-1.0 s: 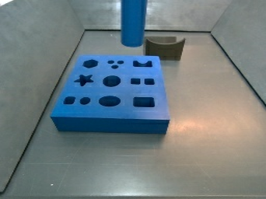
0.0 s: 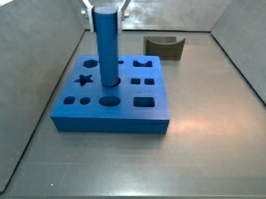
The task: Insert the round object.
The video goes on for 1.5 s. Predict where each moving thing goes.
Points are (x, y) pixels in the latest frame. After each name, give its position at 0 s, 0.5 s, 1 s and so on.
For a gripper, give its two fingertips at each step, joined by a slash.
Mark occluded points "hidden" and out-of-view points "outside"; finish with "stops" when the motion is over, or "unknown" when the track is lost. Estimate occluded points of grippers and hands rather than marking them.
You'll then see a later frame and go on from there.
blue cylinder: (108, 48) (110, 53) (114, 68) (114, 72)
robot gripper: (93, 32)/(119, 33) (96, 38)/(122, 39) (103, 53)/(126, 55) (103, 57)/(126, 59)

